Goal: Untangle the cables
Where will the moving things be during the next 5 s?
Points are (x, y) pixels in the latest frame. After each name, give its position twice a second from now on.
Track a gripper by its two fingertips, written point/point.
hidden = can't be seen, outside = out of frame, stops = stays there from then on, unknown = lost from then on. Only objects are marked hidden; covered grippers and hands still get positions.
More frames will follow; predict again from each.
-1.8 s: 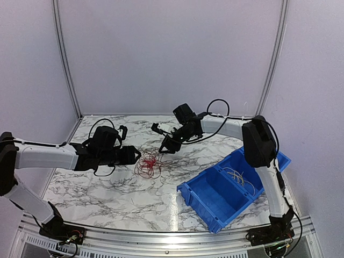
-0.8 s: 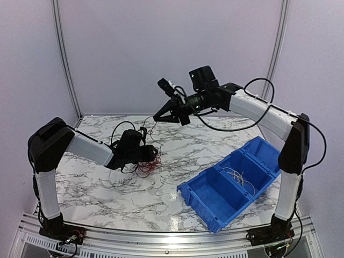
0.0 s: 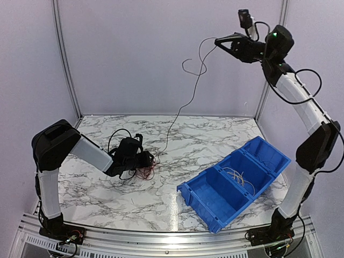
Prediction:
red cable: (183, 99) (240, 73) (223, 116) (210, 151) (217, 144) (221, 153) (226, 177) (222, 192) (217, 205) stops
robot's left gripper: (146, 158)/(152, 158) (142, 157)/(149, 156) (141, 155)/(149, 155) (140, 154)/(148, 153) (140, 154)/(148, 153) (140, 152)/(149, 152) (141, 151)/(149, 151) (140, 152)/(149, 151) (137, 147)/(146, 147) (129, 160)/(138, 160) (116, 158)/(126, 158)
robot's right gripper: (215, 42)/(215, 42) (232, 32)/(232, 32) (226, 69)/(226, 69) (221, 129)/(221, 129) (234, 108)/(234, 108) (243, 104)/(242, 104) (235, 143)/(235, 143) (228, 174)/(227, 167) (222, 166)/(221, 158) (197, 153)/(198, 146) (155, 167)/(156, 157)

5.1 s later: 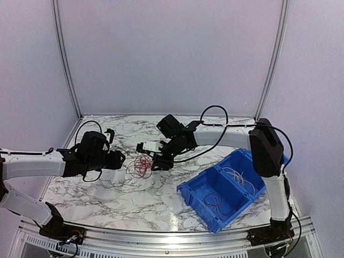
red cable: (140, 166) (140, 166) (140, 160) (141, 145) (143, 121) (145, 140) (145, 139) (145, 140) (145, 133) (142, 120) (163, 106)
red cable: (140, 168) (140, 168) (140, 171) (143, 174) (144, 187) stops
robot's left gripper: (114, 157)/(124, 158) (111, 160)/(121, 161) (126, 155)/(135, 157) (141, 153)/(148, 152) (138, 160)/(145, 159) (116, 131)/(125, 130) (129, 138)/(136, 142) (141, 139)/(148, 142) (146, 156)/(150, 157) (144, 158)/(148, 158) (134, 161)/(138, 162)
robot's right gripper: (154, 169)/(155, 160) (151, 164)/(152, 163) (143, 142)/(143, 142) (137, 124)/(137, 124) (154, 84)/(154, 84) (153, 124)/(153, 123) (152, 119)/(152, 119) (150, 122)/(150, 122) (149, 96)/(149, 96) (153, 88)/(153, 88) (180, 69)/(180, 69)

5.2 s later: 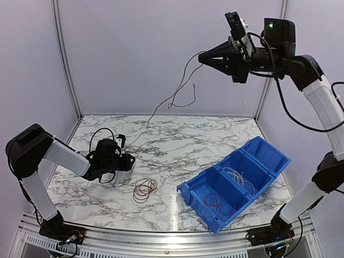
red cable: (173, 99) (206, 112) (211, 138) (215, 175) (213, 193) (211, 196) stops
red cable: (144, 190) (144, 190) (144, 190) (144, 190) (144, 190) (144, 190) (144, 190) (144, 190) (143, 190) (143, 184) (141, 168)
robot's left gripper: (128, 159)/(135, 159) (123, 157)/(132, 157) (122, 157)/(131, 157) (122, 157)/(131, 157) (126, 153)/(135, 152) (133, 169)/(140, 170) (126, 174)/(133, 175) (121, 171)/(129, 172) (121, 171)/(128, 172) (125, 174)/(132, 176) (108, 149)/(116, 152)
robot's right gripper: (199, 58)/(199, 58) (213, 68)/(213, 68) (225, 97)/(224, 97) (227, 159)/(227, 158) (225, 175)/(224, 163) (205, 169)/(204, 159) (166, 174)/(165, 164) (152, 184)/(151, 175) (154, 187)/(152, 178) (147, 175)/(147, 175) (140, 138)/(140, 137)

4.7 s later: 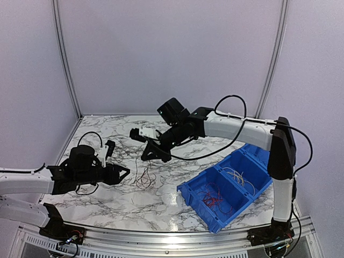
red cable: (216, 203) (216, 203) (216, 203) (216, 203) (216, 203) (214, 202) (213, 201) (212, 200) (212, 199) (212, 199) (207, 194)
red cable: (211, 196) (211, 196) (211, 196) (211, 196) (211, 196) (209, 195) (208, 194) (207, 193) (206, 193) (206, 192) (202, 190)
red cable: (144, 178) (139, 163) (143, 153) (136, 145) (159, 142) (160, 153) (150, 140) (142, 135) (144, 135) (145, 134) (142, 112)
robot's left gripper: (121, 169)/(129, 171) (109, 147)/(117, 150) (125, 139)/(133, 142) (114, 147)/(121, 146) (109, 148)/(112, 147) (104, 138)/(112, 137) (100, 128)/(108, 129) (115, 125)/(121, 128) (152, 151)/(155, 151) (171, 154)/(171, 153) (151, 96)/(151, 96)
robot's right gripper: (143, 159)/(143, 159) (139, 136)/(139, 136) (136, 134)/(136, 134) (140, 123)/(140, 123) (161, 100)/(161, 100) (154, 124)/(154, 124) (138, 82)/(138, 82) (134, 89)/(134, 89) (137, 92)/(137, 92) (140, 93)/(140, 93) (155, 76)/(156, 76)

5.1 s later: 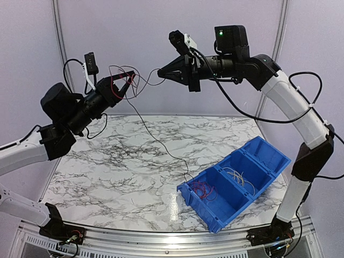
red cable: (141, 102) (145, 151) (137, 158) (127, 170) (126, 170) (125, 169) (119, 163) (119, 157) (118, 151) (123, 148) (116, 162)
robot's left gripper: (135, 75)/(135, 75) (117, 133)/(117, 133) (92, 143)/(92, 143) (88, 155)/(88, 155) (82, 157)/(82, 157) (83, 154)/(83, 154) (82, 139)/(82, 139) (81, 110)/(81, 110) (104, 107)/(104, 107) (101, 128)/(101, 128) (93, 141)/(93, 141)
robot's right gripper: (159, 74)/(159, 74) (162, 126)/(162, 125) (156, 145)/(156, 145) (158, 152)/(161, 148) (174, 169)/(175, 161) (190, 185)/(189, 176) (197, 191)/(196, 185) (199, 189)/(198, 184) (190, 165)/(189, 156) (164, 164)/(165, 157) (146, 188)/(145, 180)

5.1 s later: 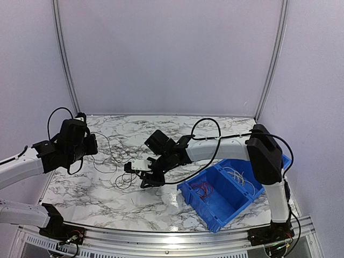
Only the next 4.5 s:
red cable: (113, 166) (112, 166) (111, 165) (111, 163) (114, 154) (127, 118) (144, 116) (189, 125) (210, 171) (210, 187)
robot's left gripper: (92, 140)/(92, 140) (93, 141)/(93, 141) (94, 141)/(94, 141) (94, 140)/(94, 140) (82, 135)/(82, 135) (63, 127)/(63, 127) (92, 112)/(92, 112) (155, 94)/(155, 94) (203, 136)/(203, 136) (206, 159)/(206, 159)
robot's right gripper: (142, 187)/(142, 178) (134, 184)/(134, 175) (126, 181)/(129, 173) (125, 175)/(126, 174) (143, 154)/(143, 154) (195, 105)/(195, 105) (214, 97)/(214, 97) (233, 124)/(233, 124) (229, 176)/(229, 176) (229, 193)/(228, 188)

